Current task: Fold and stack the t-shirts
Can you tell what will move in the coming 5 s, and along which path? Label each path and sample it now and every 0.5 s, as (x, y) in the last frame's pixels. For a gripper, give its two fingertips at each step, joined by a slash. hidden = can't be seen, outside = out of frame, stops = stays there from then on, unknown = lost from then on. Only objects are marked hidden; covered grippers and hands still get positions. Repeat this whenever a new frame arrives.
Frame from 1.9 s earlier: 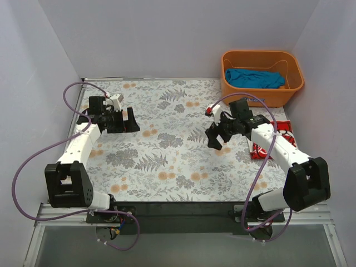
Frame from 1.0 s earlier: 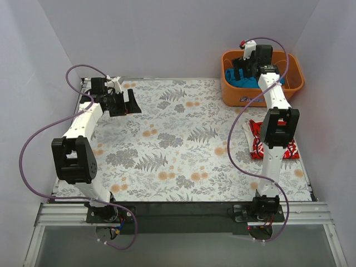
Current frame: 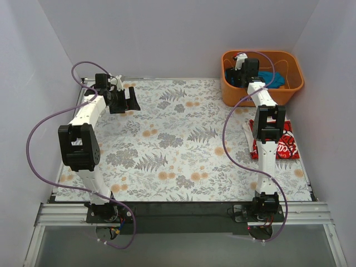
teal t-shirt: (254, 78) (254, 78) (254, 78) (248, 59) (241, 39) (240, 43) (200, 64) (179, 103) (180, 128) stops
robot's left gripper: (125, 112)/(140, 109) (125, 112)/(140, 108) (124, 110)/(140, 108) (125, 112)/(141, 109) (126, 111)/(141, 108) (126, 114)/(142, 110) (124, 113)/(140, 109) (117, 113)/(133, 109) (135, 120)/(148, 122) (159, 125)/(168, 128) (141, 109)/(151, 108)
robot's right gripper: (228, 83)/(241, 79) (234, 85)/(237, 84) (236, 76)/(236, 76) (255, 19)/(255, 19) outside outside outside (184, 84)/(196, 68) (195, 104)/(205, 90) (195, 125)/(201, 117) (175, 121)/(180, 113)

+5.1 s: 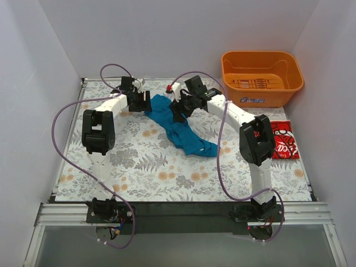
teal t-shirt: (180, 128) (180, 128) (179, 127) (168, 130) (167, 132) (167, 132) (167, 132) (167, 132) (167, 132) (167, 132) (168, 135)
robot's left gripper: (141, 111)/(152, 110) (145, 111)/(151, 111) (143, 114)/(143, 114) (125, 120)/(125, 120) (126, 129)/(126, 129) (127, 129)/(128, 129) (127, 130)/(128, 130) (127, 130)/(128, 130) (127, 131)/(128, 131) (127, 131)/(128, 131) (122, 145)/(123, 146)
robot's right gripper: (173, 121)/(179, 113) (174, 126)/(179, 118) (181, 122)/(181, 122) (204, 114)/(204, 114) (192, 138)/(193, 133) (198, 158)/(200, 146) (194, 153)/(195, 141) (193, 152)/(193, 143) (191, 147)/(191, 143) (192, 137)/(192, 137) (212, 118)/(212, 118)

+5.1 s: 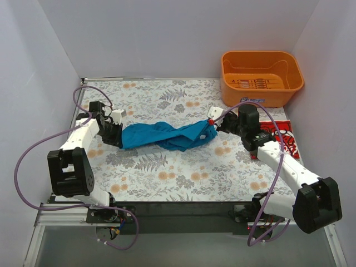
robot's left gripper: (121, 146)/(122, 146) (115, 140)/(121, 144) (118, 142)/(123, 144) (127, 143)/(133, 144) (115, 144)/(115, 144) (111, 141)/(115, 143) (119, 159)/(123, 163) (125, 156)/(128, 161) (124, 158)/(125, 160) (122, 155)/(124, 158) (118, 160)/(120, 164)
robot's right gripper: (214, 118)/(214, 118) (220, 121)/(220, 121) (231, 114)/(231, 114) (230, 114)/(230, 114) (233, 113)/(233, 113) (231, 112)/(231, 112) (229, 114)/(229, 114) stops

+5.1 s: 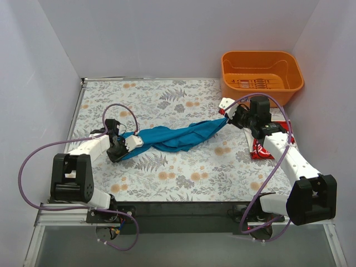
teal t-shirt: (170, 138) (172, 133) (178, 112) (172, 81) (157, 69) (159, 81) (157, 83) (156, 86) (162, 79) (155, 85) (149, 89)
robot's left gripper: (118, 160)/(119, 162) (120, 147)/(121, 147) (106, 85)/(107, 85) (85, 45)/(86, 45) (56, 22)/(58, 22) (75, 29)/(77, 29) outside (94, 74)/(96, 74) (93, 67)/(94, 67) (41, 18)/(43, 18) (39, 12)/(41, 12)
robot's right gripper: (229, 115)/(229, 115) (229, 110)/(229, 110) (237, 64)/(237, 64) (257, 16)/(257, 16) (267, 2)/(267, 2) outside outside (217, 55)/(217, 55) (218, 43)/(218, 43) outside outside

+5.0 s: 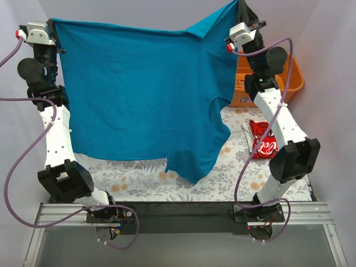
teal t-shirt: (149, 92) (144, 61) (152, 72) (154, 82) (162, 80) (159, 114) (159, 124) (160, 125) stops
robot's left gripper: (50, 19)/(51, 19) (59, 12)/(60, 12) (76, 42)/(77, 43) (97, 86)/(98, 86) (93, 85)/(94, 85) (110, 157)/(110, 157) (106, 166)/(106, 167) (98, 163)/(99, 167) (113, 139)/(116, 144) (183, 154)/(184, 157) (196, 159)/(196, 162)
robot's right gripper: outside outside (224, 14)/(224, 14) (205, 66)/(205, 66) (217, 61)/(217, 61) (219, 134)/(219, 134) (218, 163)/(218, 163) (221, 174)/(215, 162) (210, 146)/(210, 144) (216, 155)/(216, 154) (214, 151)/(214, 150)

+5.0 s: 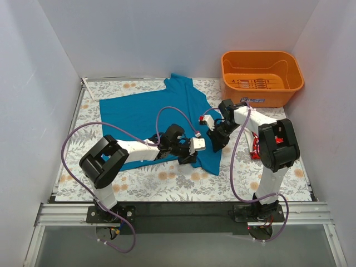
teal t-shirt: (160, 127) (162, 128) (167, 135) (168, 137) (167, 137) (161, 136) stops
robot's left gripper: (196, 159)/(196, 162) (190, 165)/(190, 168) (179, 169)/(179, 171) (136, 110)/(138, 111) (115, 115)/(116, 115) (105, 117)/(106, 117) (103, 118)/(105, 118) (103, 122)/(105, 122) (99, 100)/(105, 100) (101, 103)/(106, 103) (100, 104)/(105, 103)
robot's right gripper: (214, 152)/(215, 151) (218, 160)/(219, 160) (222, 177)/(222, 175) (215, 128)/(215, 126) (216, 118)/(217, 117) (213, 121)/(213, 120) (215, 127)/(216, 127) (216, 131)/(217, 130) (200, 88)/(205, 81) (195, 87)/(201, 81) (195, 92)/(199, 88)

